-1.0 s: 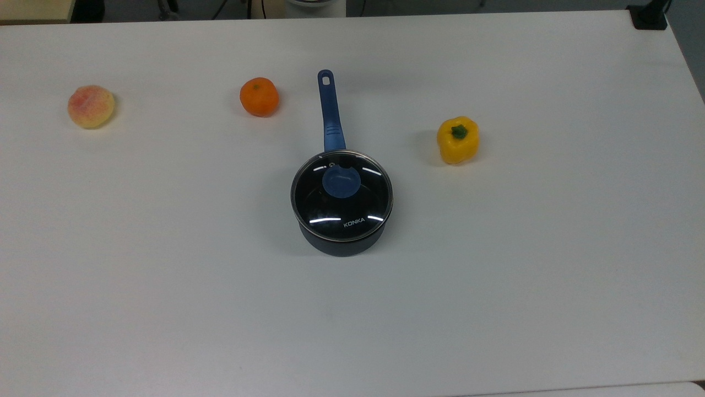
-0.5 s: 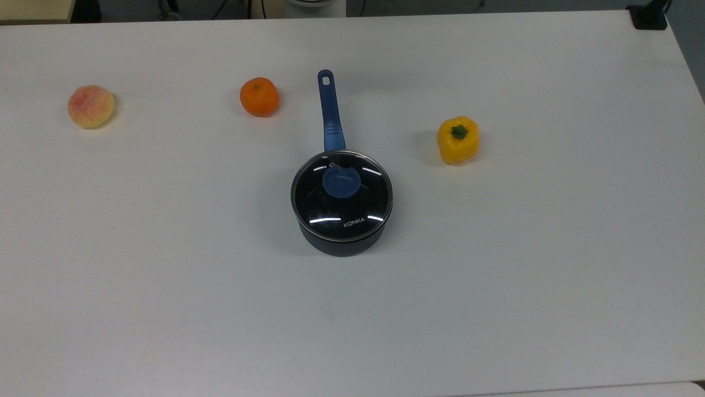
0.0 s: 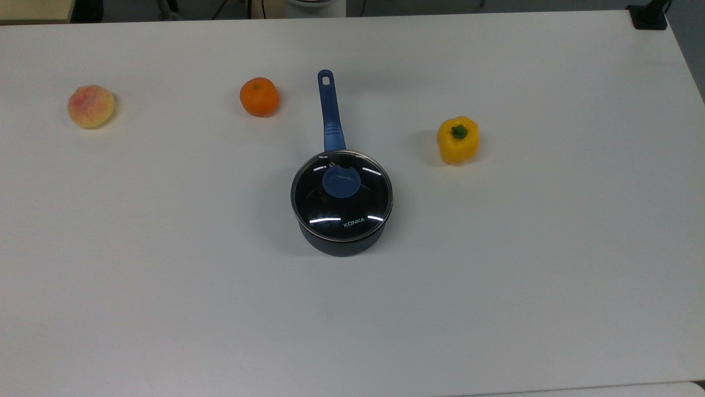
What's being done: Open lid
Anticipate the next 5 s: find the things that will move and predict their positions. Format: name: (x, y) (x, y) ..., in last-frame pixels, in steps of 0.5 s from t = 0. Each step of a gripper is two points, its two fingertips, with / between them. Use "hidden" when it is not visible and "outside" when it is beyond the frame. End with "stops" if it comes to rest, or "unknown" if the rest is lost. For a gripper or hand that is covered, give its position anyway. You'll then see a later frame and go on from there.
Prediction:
black two-finger robot gripper: outside (271, 29)/(338, 19) (293, 78)/(358, 70) (306, 128)/(371, 125) (317, 160)/(379, 162) (317, 166)/(377, 175) (313, 170)/(371, 183) (315, 175)/(363, 186) (318, 176)/(360, 185) (320, 174)/(362, 183) (311, 163)/(355, 172)

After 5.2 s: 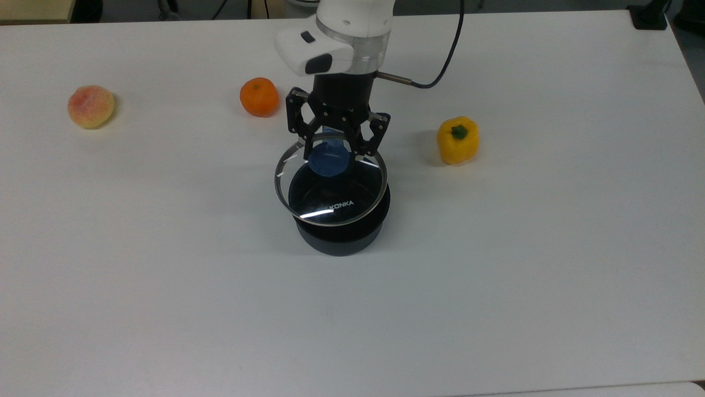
glass lid with blue knob: (331, 179) (291, 124) (246, 83) (221, 88) (215, 124) (219, 149) (223, 153) stops
black two-finger robot gripper: (306, 158)/(351, 167) (261, 107)/(309, 114) (216, 73)/(263, 72) (194, 82)/(236, 77) (189, 118)/(230, 114) (195, 143)/(234, 140) (199, 146)/(238, 143) (194, 139)/(242, 138) (189, 93)/(247, 93) (187, 50)/(250, 51) outside

